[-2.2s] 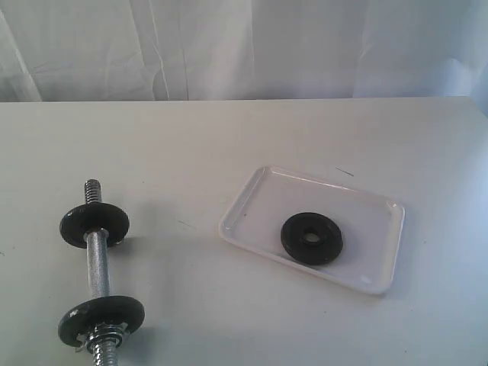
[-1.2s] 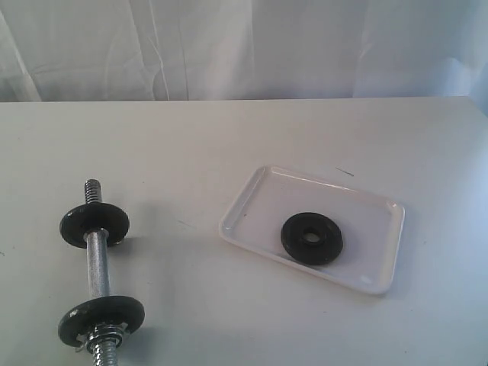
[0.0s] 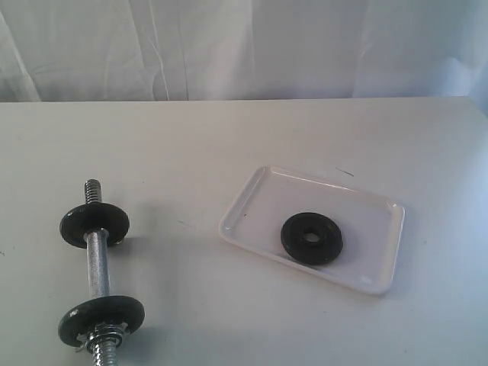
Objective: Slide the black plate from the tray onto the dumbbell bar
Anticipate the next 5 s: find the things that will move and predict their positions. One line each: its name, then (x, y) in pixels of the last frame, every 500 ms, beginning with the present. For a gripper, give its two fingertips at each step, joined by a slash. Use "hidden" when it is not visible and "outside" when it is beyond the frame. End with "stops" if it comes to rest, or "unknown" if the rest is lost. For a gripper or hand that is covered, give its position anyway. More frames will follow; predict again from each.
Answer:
chrome dumbbell bar with black plates: (100, 274) (100, 274) (100, 274) (100, 274) (100, 274) (100, 274) (100, 274) (99, 275) (89, 276) (79, 278) (72, 281)
robot's left gripper: outside outside (7, 57)/(8, 56) (160, 85)/(162, 86) (100, 193)/(103, 193) (67, 236)/(72, 235) (68, 256)/(119, 238) (81, 269)/(129, 251) (92, 268)/(122, 257) (95, 271)/(120, 263) (80, 272)/(104, 275)

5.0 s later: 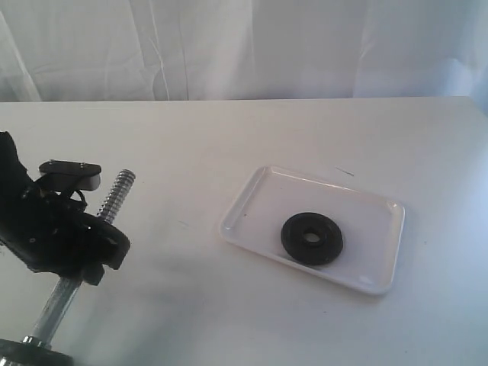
chrome dumbbell bar with black plates: (70, 280) (94, 294) (111, 302) stops
robot's left gripper: (80, 273)/(104, 275) (110, 280)/(126, 296) (131, 293)/(142, 317) stops
robot's right gripper: outside outside outside outside outside outside (455, 70)/(455, 70) (319, 183)/(321, 181) (286, 207)/(340, 172) (277, 228)/(334, 201) (280, 249)/(336, 222)

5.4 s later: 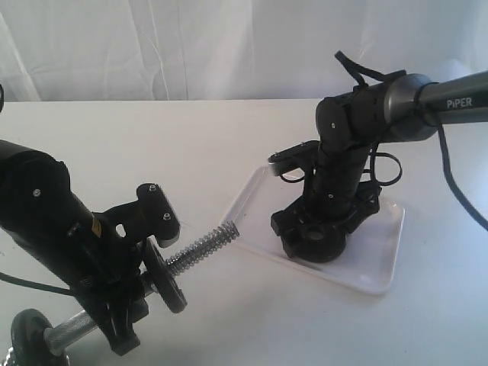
black weight plate: (316, 237) (317, 237) (327, 229) (325, 214) (311, 203) (293, 197) (277, 194) (271, 199) (257, 204) (248, 198) (243, 197)
chrome dumbbell bar with black plates: (114, 303) (114, 303) (114, 303) (114, 301) (115, 300) (115, 300) (116, 297) (120, 291) stops
robot's left gripper: (132, 292)/(143, 315) (132, 292)/(143, 315) (132, 292)/(143, 315) (133, 291)/(144, 314) (135, 288)/(146, 311) (135, 288)/(146, 311) (137, 288)/(149, 310) (140, 276)/(152, 298) stops
robot's right gripper: (290, 257)/(346, 233) (293, 266)/(345, 245) (304, 257)/(357, 238) (295, 231)/(351, 215) (274, 209)/(330, 199) (259, 207)/(299, 211) (252, 207)/(288, 214) (248, 202)/(281, 218) (235, 196)/(268, 216) (223, 190)/(257, 212) (213, 191)/(249, 213)

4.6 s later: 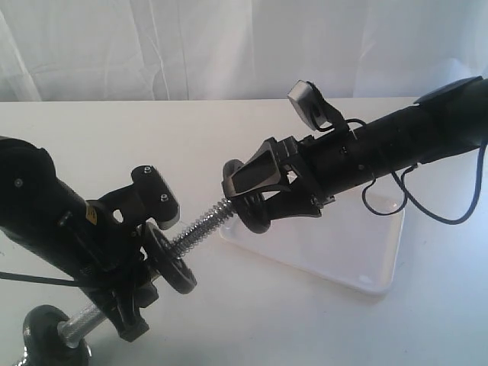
black weight plate: (246, 197) (242, 198) (239, 198) (236, 204) (234, 216) (225, 223) (215, 230) (204, 242) (194, 254) (183, 262) (183, 265)
robot's right gripper: (221, 191)/(255, 213) (213, 191)/(249, 213) (214, 190)/(251, 212) (210, 200)/(247, 220) (209, 210)/(243, 233) (204, 210)/(240, 235) (187, 225)/(226, 247) (169, 242)/(211, 261) (163, 248)/(209, 267) (174, 246)/(218, 267) (233, 205)/(267, 232)

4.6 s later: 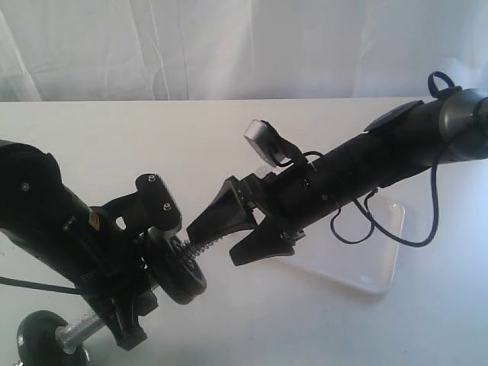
black weight plate: (181, 263) (183, 266) (187, 272) (193, 281) (196, 286) (195, 287) (196, 284) (200, 284) (205, 284) (223, 292) (244, 300)
chrome dumbbell bar with black plates: (120, 298) (121, 301) (122, 306) (123, 314) (124, 318) (124, 319) (124, 319) (125, 316) (126, 312) (136, 308) (149, 303)
robot's left gripper: (141, 283)/(153, 306) (141, 283)/(153, 306) (147, 291)/(159, 313) (148, 303)/(161, 324) (148, 305)/(161, 326) (147, 307)/(159, 328) (132, 313)/(152, 353) (114, 323)/(125, 347) (123, 311)/(131, 335) (147, 316)/(151, 343) (160, 298)/(161, 325)
robot's right gripper: (183, 239)/(226, 261) (246, 197)/(271, 221) (267, 164)/(267, 165) (267, 134)/(267, 134) stops

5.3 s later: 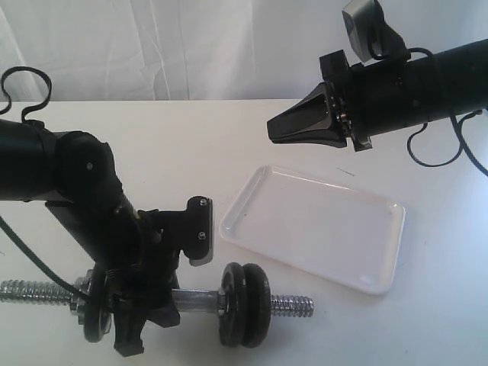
black weight plate: (256, 306) (284, 301) (305, 292) (322, 280) (339, 269) (344, 284) (346, 306) (350, 319) stops
chrome dumbbell bar with black plates: (156, 300) (188, 293) (212, 285) (232, 277) (252, 269) (261, 275) (266, 285) (272, 291) (274, 293) stops
robot's left gripper: (173, 295)/(173, 322) (199, 285)/(200, 312) (219, 279)/(219, 307) (244, 262)/(243, 290) (258, 255)/(260, 282) (280, 264)/(279, 291) (272, 277)/(265, 305) (272, 278)/(265, 306) (275, 282)/(269, 310) (273, 284)/(266, 312) (274, 286)/(267, 314)
robot's right gripper: (266, 132)/(266, 132) (266, 132)/(266, 132) (267, 133)/(267, 133) (267, 133)/(267, 133) (267, 133)/(267, 133) (267, 133)/(267, 133) (267, 133)/(267, 133) (267, 133)/(267, 133) (267, 133)/(267, 133) (282, 168)/(282, 168) (285, 173)/(285, 173)

